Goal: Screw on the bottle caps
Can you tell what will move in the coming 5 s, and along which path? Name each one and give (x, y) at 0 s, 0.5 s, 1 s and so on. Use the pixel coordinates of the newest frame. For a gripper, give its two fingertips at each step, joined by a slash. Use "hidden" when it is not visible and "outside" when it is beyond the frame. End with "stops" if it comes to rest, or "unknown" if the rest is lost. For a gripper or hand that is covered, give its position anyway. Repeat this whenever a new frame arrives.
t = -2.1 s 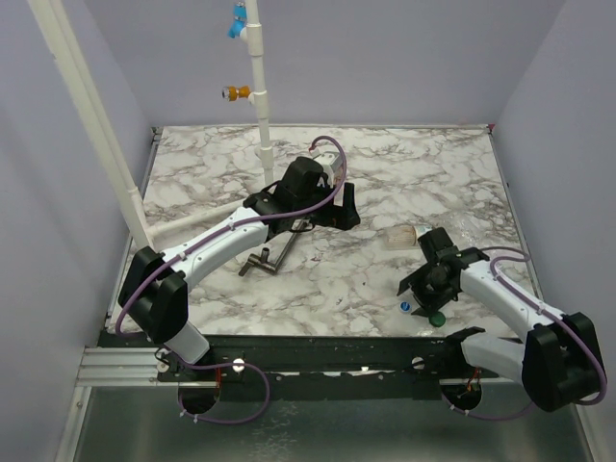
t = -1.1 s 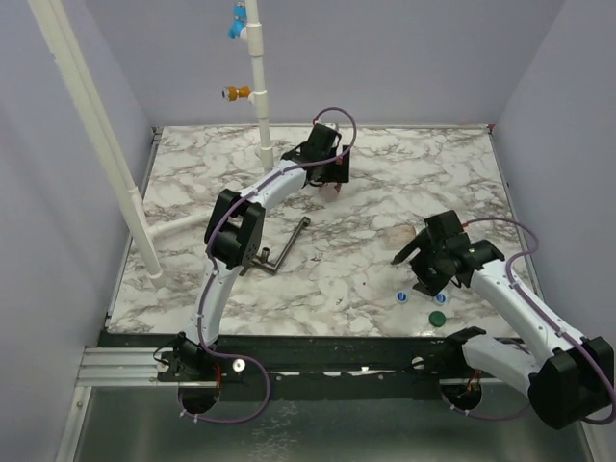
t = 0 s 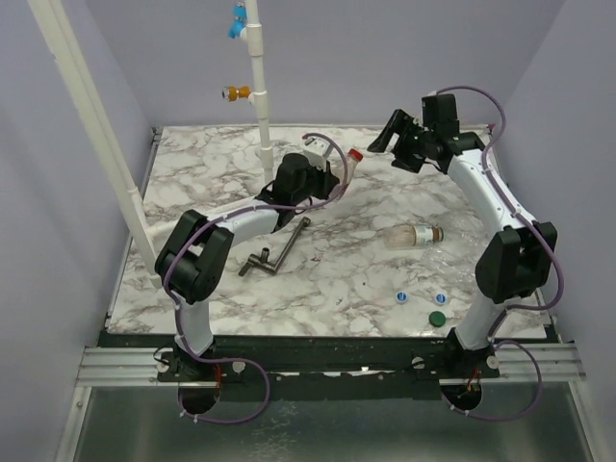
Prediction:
small bottle with red cap: (346, 170) (351, 173) (350, 171) (349, 170) (347, 166) (347, 152) stops
robot's left gripper: (335, 178)/(337, 179) (339, 175)/(341, 176) (338, 174)/(340, 175) (339, 175)/(340, 176) (312, 173)/(342, 181) (285, 182)/(317, 181) (279, 191)/(312, 189) stops
robot's right gripper: (368, 149)/(390, 163) (353, 153)/(373, 163) (350, 148)/(368, 157) (350, 151)/(360, 156) (354, 144)/(365, 147) (347, 132)/(359, 132) (343, 137)/(354, 136) (345, 139)/(356, 138) (342, 143)/(363, 141) (341, 145)/(365, 142) (339, 147)/(368, 144)

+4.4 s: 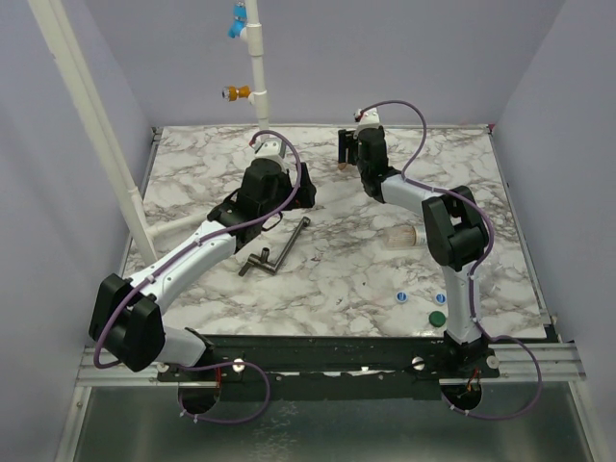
clear plastic bottle: (474, 234) (474, 234) (474, 234) (474, 234) (474, 234) (474, 234) (474, 234) (474, 234) (474, 234) (475, 221) (464, 184)
robot's left gripper: (282, 190)/(315, 189) (282, 190)/(314, 189) (282, 186)/(315, 185) (278, 197)/(311, 196) (273, 209)/(306, 206) (269, 213)/(302, 211) (268, 215)/(302, 214) (268, 214)/(301, 212) (268, 214)/(301, 212) (271, 211)/(304, 210) (302, 182)/(332, 187)
robot's right gripper: (342, 145)/(365, 142) (340, 147)/(368, 143) (345, 138)/(376, 136) (374, 165)/(405, 176) (410, 209)/(435, 233) (453, 210)/(463, 242) (475, 213)/(474, 245) (474, 221)/(468, 251) (472, 227)/(467, 251) (479, 222)/(478, 240) (457, 173)/(465, 191)

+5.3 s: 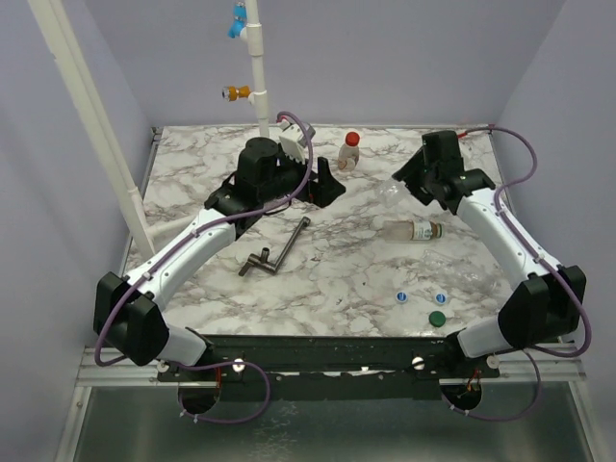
clear plastic bottle: (407, 186) (370, 190) (354, 182) (346, 185) (341, 190) (339, 191) (345, 196) (349, 203) (360, 214) (362, 227) (349, 241)
robot's left gripper: (320, 176)/(346, 189) (337, 195)/(359, 210) (338, 200)/(354, 210) (338, 209)/(345, 212) (332, 213)/(339, 218) (331, 214)/(338, 218) (326, 212)/(344, 223) (319, 207)/(343, 213) (286, 210)/(315, 203) (286, 213)/(314, 203) (282, 224)/(309, 213)
robot's right gripper: (398, 177)/(413, 190) (353, 186)/(368, 196) (334, 186)/(349, 195) (337, 172)/(365, 185) (349, 157)/(372, 168) (352, 160)/(363, 165) (350, 163)/(359, 167) (352, 182)/(362, 184) (347, 188)/(372, 188) (369, 184)/(392, 188) (360, 208)/(383, 216)

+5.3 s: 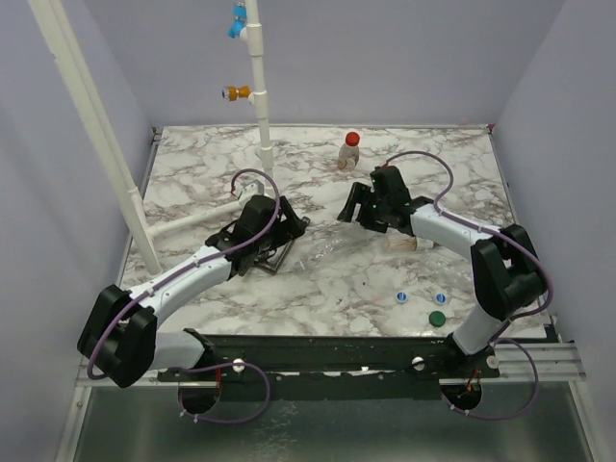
clear plastic bottle: (334, 248) (328, 254) (330, 260) (335, 252) (338, 240) (333, 236) (326, 233) (311, 205) (314, 200) (315, 195) (316, 195)
robot's left gripper: (278, 238)/(304, 225) (296, 276)/(309, 272) (296, 277)/(300, 275) (294, 259)/(300, 256) (276, 249)/(299, 239) (273, 239)/(300, 226) (289, 243)/(312, 229) (306, 211)/(319, 204) (312, 203)/(315, 202) (311, 198)/(319, 196) (316, 198)/(329, 195)
robot's right gripper: (341, 217)/(363, 224) (340, 228)/(361, 233) (347, 248)/(362, 251) (349, 252)/(371, 253) (332, 243)/(357, 233) (330, 257)/(351, 246) (327, 245)/(333, 243) (312, 217)/(316, 216) (308, 222)/(322, 216) (316, 231)/(320, 229) (313, 231)/(317, 229)

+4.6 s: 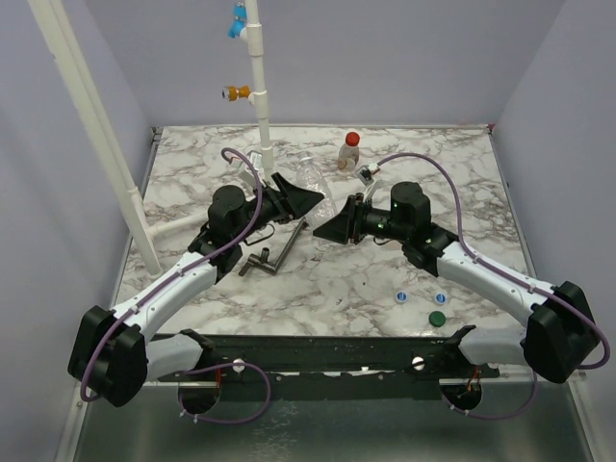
clear plastic bottle: (316, 194) (316, 195) (320, 191) (321, 187) (317, 190) (312, 198) (310, 206) (309, 213) (308, 220) (310, 226) (312, 233)
robot's left gripper: (309, 198)/(322, 194) (321, 198)/(333, 195) (322, 195)/(336, 194) (325, 196)/(338, 194) (318, 196)/(331, 195) (312, 201)/(326, 211) (306, 213)/(319, 228) (306, 214)/(319, 230) (306, 219)/(318, 235) (305, 233)/(315, 252) (306, 238)/(316, 258)
robot's right gripper: (316, 231)/(320, 229) (312, 231)/(316, 229) (318, 227)/(324, 225) (316, 220)/(321, 220) (323, 220)/(342, 224) (372, 256)/(400, 272) (396, 294)/(414, 305) (396, 292)/(408, 300) (392, 281)/(400, 286) (362, 214)/(370, 216) (351, 211)/(356, 212)

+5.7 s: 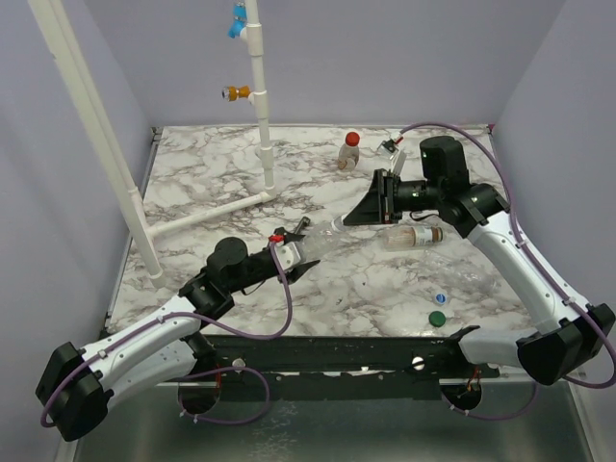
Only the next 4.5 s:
clear plastic bottle: (316, 242) (317, 242) (317, 245) (317, 249) (320, 245) (322, 243) (321, 246) (323, 246) (324, 244) (336, 233)
blue and white bottle cap: (343, 222) (344, 222) (344, 229) (344, 235) (345, 233) (347, 228) (345, 232) (347, 234) (350, 231) (361, 218)
robot's left gripper: (312, 239)/(320, 260) (314, 239)/(323, 260) (314, 241)/(321, 262) (315, 242)/(322, 263) (315, 238)/(323, 258) (318, 238)/(327, 256) (313, 239)/(322, 257) (309, 238)/(318, 255) (313, 236)/(322, 253) (323, 228)/(335, 244)
robot's right gripper: (346, 220)/(350, 221) (346, 222)/(350, 222) (348, 230)/(352, 230) (348, 237)/(353, 237) (347, 232)/(353, 234) (350, 228)/(355, 230) (347, 231)/(352, 235) (345, 232)/(350, 238) (349, 228)/(354, 236) (352, 216)/(361, 227)

